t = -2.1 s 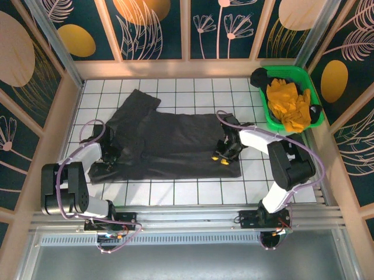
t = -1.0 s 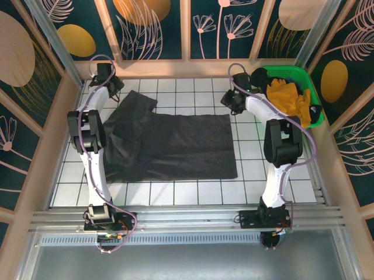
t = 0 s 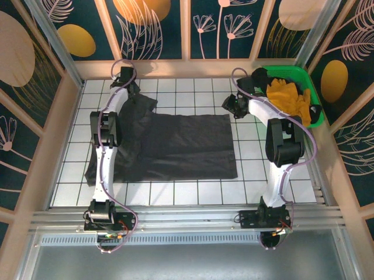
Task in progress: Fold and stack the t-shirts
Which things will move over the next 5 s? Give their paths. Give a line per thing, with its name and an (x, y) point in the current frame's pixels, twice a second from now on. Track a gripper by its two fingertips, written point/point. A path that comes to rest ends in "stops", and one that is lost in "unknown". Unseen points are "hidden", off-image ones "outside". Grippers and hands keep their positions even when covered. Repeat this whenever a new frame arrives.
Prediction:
dark grey t-shirt: (159, 146) (159, 146) (159, 146) (159, 146) (159, 147) (160, 148) (161, 150) (162, 152) (161, 155) (161, 158) (161, 159)
robot's left gripper: (119, 93)/(128, 89) (121, 95)/(124, 94) (123, 99)/(123, 99) (121, 103)/(121, 102) (120, 101)/(120, 101) (120, 96)/(120, 96) (110, 107)/(111, 107) (102, 130)/(102, 130) (92, 145)/(92, 145) (88, 154)/(88, 154) (90, 164)/(90, 164)
robot's right gripper: (238, 104)/(244, 109) (238, 105)/(244, 111) (241, 105)/(246, 110) (239, 109)/(243, 112) (238, 111)/(242, 114) (240, 112)/(240, 112) (240, 113)/(241, 113) (244, 121)/(244, 121) (246, 130)/(246, 130) (246, 131)/(247, 131) (246, 133)/(249, 135)

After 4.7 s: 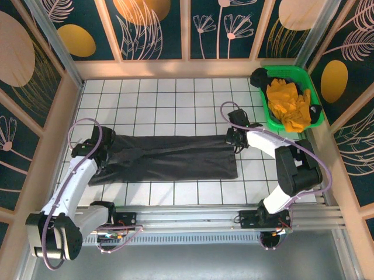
dark grey t-shirt: (161, 159) (161, 159) (161, 159) (162, 158) (164, 157) (169, 150) (173, 142) (175, 138) stops
robot's left gripper: (88, 160)/(89, 160) (90, 164)/(90, 164) (88, 165)/(89, 163) (91, 134)/(97, 128) (123, 142)/(127, 139) (132, 127)/(136, 124) (129, 130)/(137, 126) (136, 137)/(141, 136) (142, 140)/(142, 140) (148, 149)/(148, 149) (151, 152)/(155, 150)
robot's right gripper: (246, 135)/(247, 136) (241, 128)/(244, 130) (236, 143)/(236, 144) (236, 137)/(239, 140) (238, 139)/(240, 140) (247, 117)/(249, 119) (239, 120)/(243, 123) (241, 124)/(245, 127) (242, 122)/(246, 125) (242, 122)/(246, 126) (242, 126)/(246, 129)

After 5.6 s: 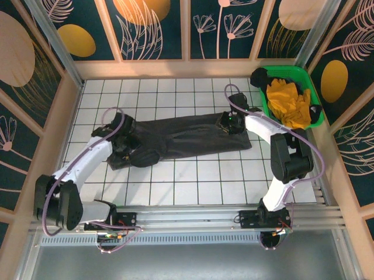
robot's left gripper: (120, 152)/(132, 145) (123, 148)/(129, 143) (133, 158)/(139, 155) (138, 164)/(142, 162) (141, 146)/(147, 144) (156, 150)/(156, 150) (157, 154)/(161, 154) (128, 159)/(138, 156) (121, 173)/(130, 169) (125, 165)/(130, 163) (126, 163)/(129, 162)
robot's right gripper: (231, 122)/(235, 125) (208, 127)/(211, 129) (206, 128)/(208, 129) (205, 126)/(208, 127) (207, 127)/(210, 129) (208, 128)/(211, 129) (209, 127)/(211, 129) (206, 126)/(209, 128) stops

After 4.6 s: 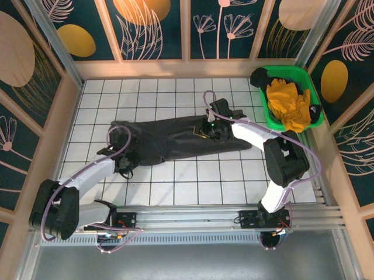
robot's left gripper: (125, 162)/(130, 160) (127, 164)/(128, 163) (128, 165)/(128, 165) (132, 165)/(132, 165) (131, 172)/(132, 171) (113, 137)/(121, 132) (105, 136)/(110, 133) (99, 128)/(108, 123) (111, 141)/(117, 137) (113, 144)/(118, 141) (114, 142)/(115, 142)
robot's right gripper: (205, 127)/(209, 129) (205, 127)/(209, 129) (205, 127)/(209, 129) (207, 127)/(210, 129) (208, 127)/(212, 129) (232, 118)/(235, 120) (238, 118)/(240, 120) (241, 116)/(244, 119) (219, 112)/(226, 116) (218, 116)/(224, 120) (218, 117)/(224, 121)

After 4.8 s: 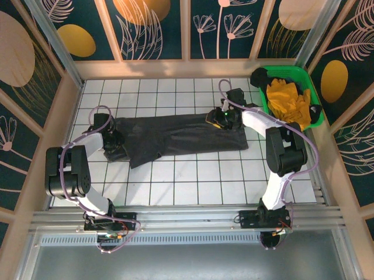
dark grey t-shirt: (171, 137) (171, 137) (171, 137) (172, 136) (174, 135) (174, 135) (174, 135) (179, 133) (185, 131) (189, 129) (188, 129)
robot's left gripper: (113, 143)/(116, 142) (115, 142)/(115, 141) (115, 139)/(115, 139) (109, 127)/(109, 127) (108, 124)/(108, 124) (104, 124)/(109, 121) (122, 161)/(124, 159) (126, 146)/(128, 144) (153, 91)/(154, 89) (143, 94)/(149, 87) (156, 163)/(165, 160)
robot's right gripper: (218, 117)/(224, 121) (218, 118)/(224, 122) (218, 118)/(224, 122) (220, 117)/(225, 121) (226, 117)/(230, 121) (238, 115)/(241, 118) (241, 118)/(243, 119) (249, 127)/(251, 128) (228, 153)/(229, 155) (222, 152)/(228, 156) (225, 160)/(232, 162)

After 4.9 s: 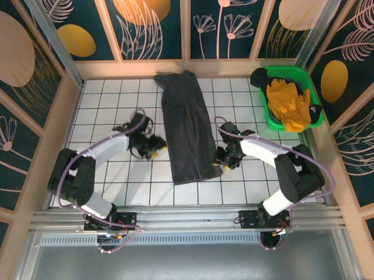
dark grey t-shirt: (188, 129) (188, 129) (186, 131) (183, 134) (183, 136) (183, 138) (183, 120) (183, 115) stops
robot's left gripper: (152, 151)/(160, 147) (174, 176)/(180, 174) (163, 172)/(172, 170) (152, 184)/(162, 183) (161, 179)/(161, 179) (160, 176)/(160, 176) (159, 137)/(159, 137) (157, 118)/(158, 118) (144, 133)/(153, 127) (153, 145)/(159, 137) (156, 149)/(162, 143)
robot's right gripper: (226, 158)/(234, 161) (227, 163)/(228, 163) (221, 166)/(221, 166) (217, 170)/(217, 171) (214, 174)/(215, 175) (214, 173)/(214, 173) (218, 135)/(218, 135) (217, 121)/(218, 122) (223, 115)/(231, 122) (213, 136)/(219, 145) (212, 140)/(217, 147)

